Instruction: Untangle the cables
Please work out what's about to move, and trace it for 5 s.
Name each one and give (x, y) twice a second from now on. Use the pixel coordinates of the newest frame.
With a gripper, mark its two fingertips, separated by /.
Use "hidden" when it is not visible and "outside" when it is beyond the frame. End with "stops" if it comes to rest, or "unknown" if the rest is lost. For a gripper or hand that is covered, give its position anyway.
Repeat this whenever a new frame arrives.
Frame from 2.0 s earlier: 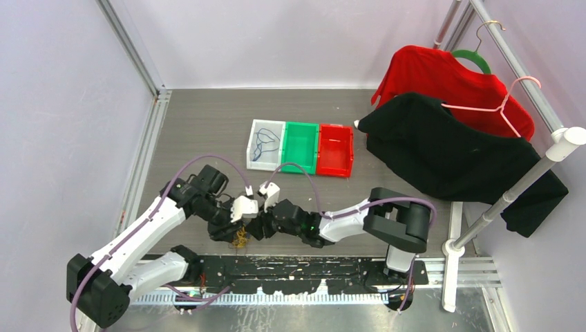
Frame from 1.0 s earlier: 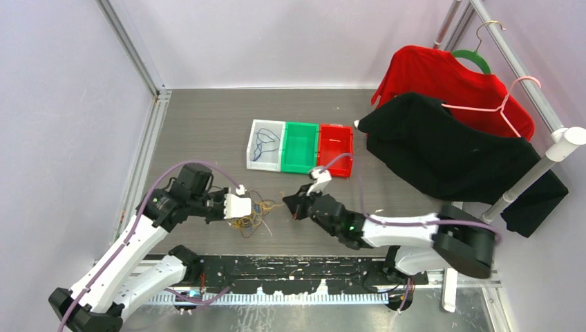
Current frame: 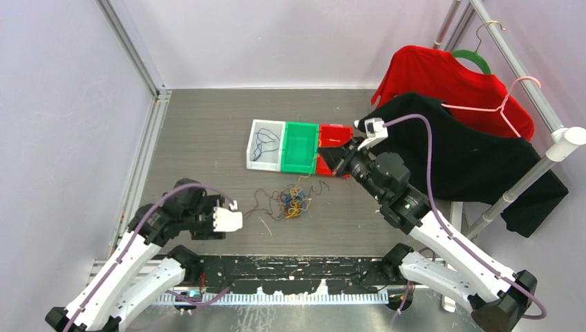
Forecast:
yellow cable: (296, 200) (305, 184) (249, 212) (237, 222) (238, 223) (238, 228) (242, 226) (246, 228) (244, 228) (244, 225) (255, 218)
yellow cable: (293, 206) (308, 189) (249, 216) (239, 228) (240, 228) (239, 232) (244, 230) (248, 232) (244, 233) (246, 229) (258, 223)
blue cable: (292, 198) (305, 181) (243, 209) (235, 213) (235, 213) (237, 215) (242, 213) (245, 213) (245, 214) (245, 212) (252, 205)
dark brown cable: (280, 201) (296, 191) (235, 213) (225, 222) (226, 226) (225, 229) (230, 228) (236, 231) (234, 231) (235, 231) (243, 227)
robot's left gripper: (214, 207)/(214, 228) (261, 159)/(271, 186) (272, 170)/(274, 176) (244, 184)/(246, 191) (229, 204)/(230, 218) (232, 213)/(233, 221) (232, 204)/(232, 205) (241, 204)/(241, 221) (242, 208)/(242, 209) (240, 209)/(240, 210) (233, 206)/(233, 206)
robot's right gripper: (320, 148)/(320, 148) (281, 136)/(281, 136) (269, 131)/(269, 131) (273, 153)/(280, 151) (250, 219)/(260, 215) (240, 216)/(244, 214) (254, 214)/(254, 213) (250, 213)/(250, 213) (245, 215)/(245, 214) (252, 216)/(256, 213) (266, 205)/(266, 205)

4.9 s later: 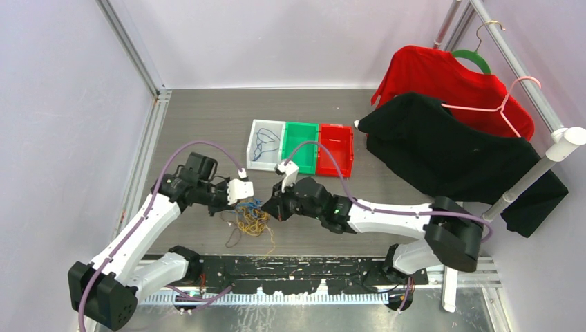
yellow cable: (252, 220) (272, 205) (283, 189) (285, 192) (284, 200) (279, 212) (276, 215) (271, 218) (261, 220) (257, 223) (269, 217)
yellow cable: (255, 225) (274, 212) (279, 195) (285, 198) (285, 207) (281, 219) (279, 220) (274, 224) (264, 225) (268, 230) (275, 223)
blue cable: (253, 205) (251, 201) (241, 194) (239, 198) (243, 203) (251, 209) (252, 207) (253, 207) (252, 212) (248, 212) (252, 208)
dark brown cable: (241, 228) (254, 219) (270, 210) (270, 212) (269, 218) (268, 225) (268, 226) (268, 228) (263, 228) (266, 232) (268, 229)
robot's left gripper: (235, 206)/(235, 207) (220, 199)/(221, 200) (191, 195)/(191, 195) (179, 193)/(179, 196) (225, 167)/(227, 195) (264, 179)/(263, 202) (274, 185)/(274, 186) (250, 182)/(253, 193) (242, 197)/(246, 209) (237, 203)/(238, 205) (226, 206)/(226, 206)
robot's right gripper: (263, 206)/(263, 206) (293, 194)/(294, 194) (323, 173)/(324, 173) (325, 177)/(326, 177) (296, 188)/(296, 188) (281, 188)/(281, 187) (287, 183)/(297, 180) (281, 213)/(294, 204) (264, 244)/(275, 230) (265, 226)/(266, 225) (280, 213)/(280, 213)

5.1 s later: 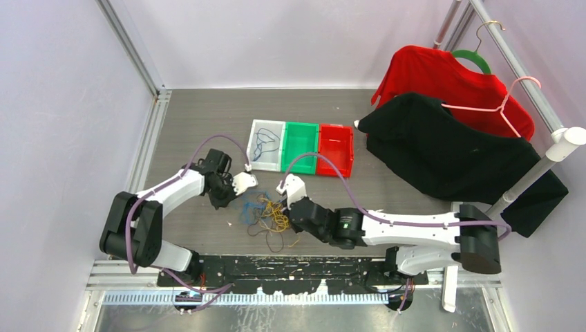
yellow cable: (273, 216) (282, 211) (275, 218) (267, 218) hidden (265, 216) (275, 206) (270, 198) (269, 203) (268, 209) (268, 208)
blue cable: (253, 207) (257, 206) (256, 206) (254, 209) (251, 210) (253, 209) (259, 208) (259, 201) (260, 207) (262, 214) (262, 216)
robot's left gripper: (225, 205)/(225, 205) (233, 183)/(235, 187) (239, 174)/(241, 186) (236, 192)/(238, 202) (235, 192)/(237, 202) (236, 190)/(238, 201) (240, 177)/(242, 192) (251, 160)/(255, 175) (257, 158)/(259, 172) (264, 182)/(261, 197) (264, 187)/(264, 187)
robot's right gripper: (287, 210)/(287, 210) (303, 168)/(303, 168) (277, 198)/(288, 191) (265, 236)/(275, 224) (258, 230)/(264, 222) (263, 207)/(263, 207) (271, 168)/(271, 168) (256, 152)/(256, 152) (250, 164)/(250, 164) stops

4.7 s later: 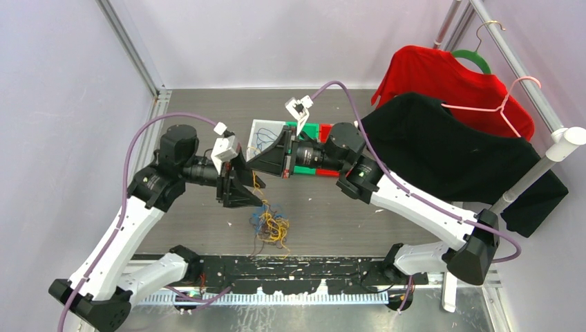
yellow cable: (268, 212) (267, 204) (266, 196) (265, 193) (265, 190) (265, 189) (265, 188) (264, 188) (262, 181) (255, 158) (222, 94)
yellow cable: (277, 229) (274, 225) (272, 220) (271, 216) (270, 213) (269, 216) (268, 218) (268, 217) (269, 219) (273, 226) (278, 234)
blue cable: (263, 217) (261, 214) (259, 211) (258, 208) (256, 207) (258, 209) (257, 210) (254, 211) (255, 215) (259, 219) (266, 217)
robot's left gripper: (265, 186)/(263, 201) (264, 181)/(264, 182) (263, 168)/(263, 168) (258, 147)/(258, 148) (259, 146)/(260, 146) (258, 152)/(258, 152) (258, 154)/(258, 155) (259, 154)/(259, 155) (253, 141)/(254, 141) (246, 100)/(247, 101) (186, 10)/(187, 11)
robot's right gripper: (246, 163)/(246, 163) (248, 165)/(250, 162) (273, 179)/(281, 168) (276, 188)/(286, 177) (256, 188)/(265, 176) (289, 180)/(301, 168) (263, 181)/(267, 167) (244, 184)/(246, 176) (245, 187)/(245, 187) (248, 193)/(248, 193) (271, 197)/(271, 196)

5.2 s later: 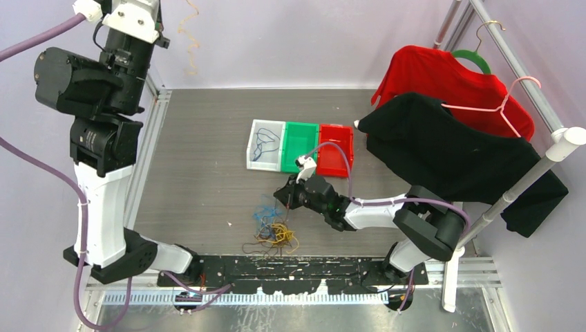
yellow cable: (190, 33) (252, 111) (251, 140) (274, 167) (285, 153) (295, 139) (313, 134) (323, 145) (326, 151) (329, 159) (330, 163)
robot's left gripper: outside (228, 77)/(229, 78) (249, 121)/(250, 122) (256, 130)/(256, 131) (262, 150)/(263, 150) (286, 152)/(287, 152) (295, 140)/(303, 160) (278, 143)/(285, 171) (247, 145)/(258, 173) (241, 145)/(253, 173) (240, 146)/(251, 173)
robot's right gripper: (275, 194)/(275, 193) (258, 150)/(271, 145) (272, 156)/(288, 146) (268, 158)/(272, 155) (283, 133)/(283, 133) (298, 119)/(298, 119) (307, 117)/(307, 118) (336, 130)/(336, 130) (348, 134)/(349, 134) (341, 140)/(341, 140) (327, 150)/(340, 148)

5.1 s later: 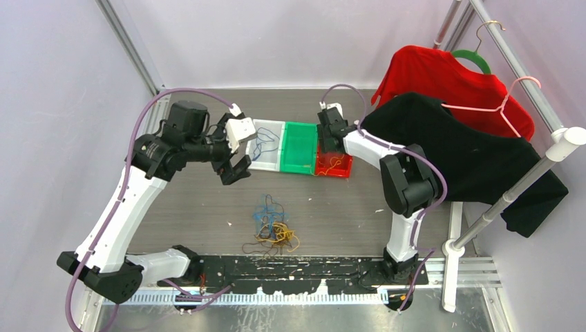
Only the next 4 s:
robot's right gripper: (327, 148)/(342, 146) (324, 133)/(341, 130) (297, 166)/(309, 154) (302, 164)/(309, 153) (303, 163)/(308, 154) (308, 161)/(310, 158) (302, 161)/(309, 150) (304, 168)/(309, 158) (306, 164)/(308, 161)

